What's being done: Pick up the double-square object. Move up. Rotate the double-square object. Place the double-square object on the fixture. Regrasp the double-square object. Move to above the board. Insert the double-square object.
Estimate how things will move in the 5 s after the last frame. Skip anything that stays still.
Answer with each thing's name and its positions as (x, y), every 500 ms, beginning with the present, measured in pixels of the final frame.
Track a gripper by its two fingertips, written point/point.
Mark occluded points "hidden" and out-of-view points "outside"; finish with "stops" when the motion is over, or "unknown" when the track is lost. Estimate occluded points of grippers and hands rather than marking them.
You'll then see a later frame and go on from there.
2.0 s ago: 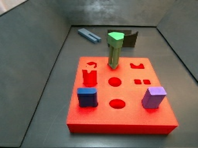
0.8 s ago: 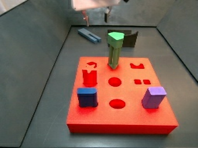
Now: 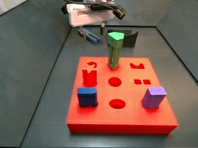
light blue double-square peg: (89, 36) (89, 36) (89, 36) (88, 36) (88, 34) (87, 27) (85, 15) (87, 15) (90, 15) (92, 15) (95, 16)
gripper: (101, 36)/(86, 39) (101, 37)/(86, 41) (97, 40)/(90, 41) (96, 40)/(89, 42) (96, 40)/(90, 41) (96, 32)/(89, 34) (93, 21)/(86, 22) (93, 20)/(85, 21) (93, 21)/(85, 20) (93, 21)/(86, 20) (92, 22)/(87, 19)

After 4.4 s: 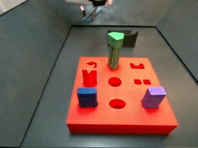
light blue double-square peg: (92, 15) (94, 16) (96, 17) (98, 18) (98, 19) (98, 21) (96, 22) (93, 23) (89, 23) (89, 30) (89, 37)
gripper: (93, 21)/(86, 20) (92, 22)/(87, 19) (91, 22)/(88, 19) (90, 22)/(89, 19) (89, 22)/(90, 19) (87, 22)/(92, 19) (86, 22)/(93, 19) (86, 21)/(93, 20) (86, 21)/(94, 20) (85, 26)/(93, 25) (86, 34)/(93, 34)

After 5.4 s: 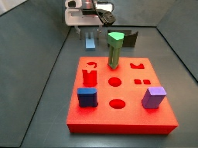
gripper: (83, 38)/(97, 38) (82, 33)/(98, 32) (81, 23)/(99, 23) (81, 23)/(98, 20) (82, 24)/(96, 20) (84, 25)/(94, 19) (87, 26)/(91, 19) (90, 26)/(88, 19) (93, 25)/(86, 19) (96, 25)/(83, 20) (97, 23)/(81, 21)

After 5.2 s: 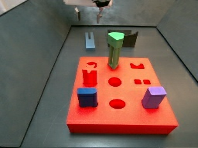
light blue double-square peg: (90, 41) (90, 41) (90, 41) (89, 39) (88, 36) (88, 32) (87, 22) (87, 12) (88, 3) (96, 1) (105, 0)
gripper: (98, 23)/(81, 21) (98, 22)/(80, 22) (97, 30)/(81, 30) (97, 37)/(81, 37) (93, 38)/(86, 38) (93, 29)/(86, 29) (94, 20)/(86, 20) (93, 9)/(85, 9) outside outside outside

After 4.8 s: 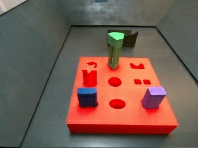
light blue double-square peg: (101, 0) (110, 0) (121, 1) (123, 1) (125, 6) (125, 21) (124, 32) (125, 33) stops
gripper: outside outside (122, 2)/(113, 2) (129, 2)/(120, 2) (127, 12)/(119, 12) (126, 29)/(118, 29) (126, 37)/(118, 37) (132, 34)/(115, 34) (135, 20)/(116, 20) (140, 9)/(119, 10) outside

